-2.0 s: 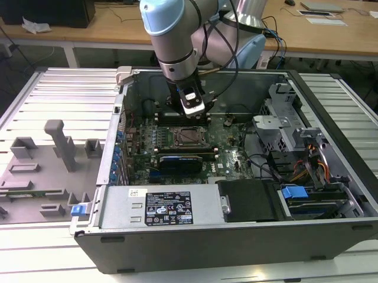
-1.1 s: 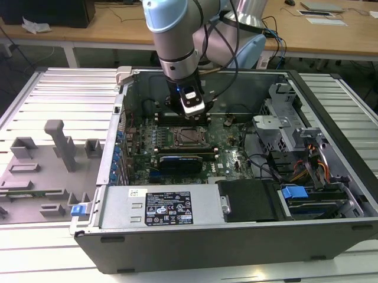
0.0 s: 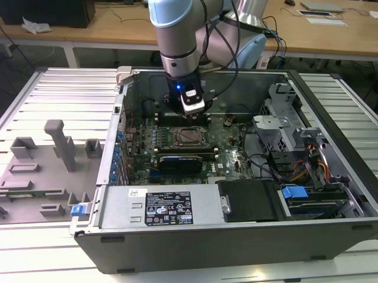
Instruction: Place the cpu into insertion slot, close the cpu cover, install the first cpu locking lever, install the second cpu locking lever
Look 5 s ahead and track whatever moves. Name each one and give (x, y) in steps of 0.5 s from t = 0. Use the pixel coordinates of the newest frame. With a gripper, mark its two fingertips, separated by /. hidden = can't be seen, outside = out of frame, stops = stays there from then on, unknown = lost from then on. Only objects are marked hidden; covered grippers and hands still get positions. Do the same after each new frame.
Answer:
gripper: (192, 124)/(192, 124) (192, 121)/(192, 121) (192, 118)/(192, 118) (190, 119)/(190, 119) (188, 120)/(188, 120) (188, 124)/(188, 124) (190, 124)/(189, 124) (190, 126)/(190, 126) (191, 128)/(190, 128) (191, 132)/(191, 132) (191, 133)/(191, 133)

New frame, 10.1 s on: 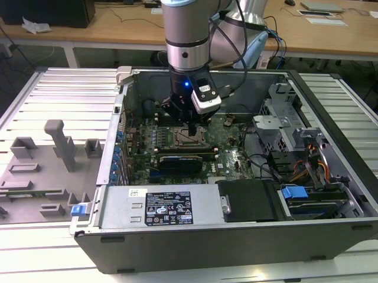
gripper: (193, 134)/(193, 134) (193, 137)/(193, 137) (192, 137)/(191, 137) (187, 138)/(187, 138) (184, 139)/(184, 139) (183, 140)/(182, 140) (182, 141)/(182, 141) (181, 143)/(181, 143) (178, 145)/(178, 145) (178, 145)/(177, 145) (175, 146)/(174, 146)

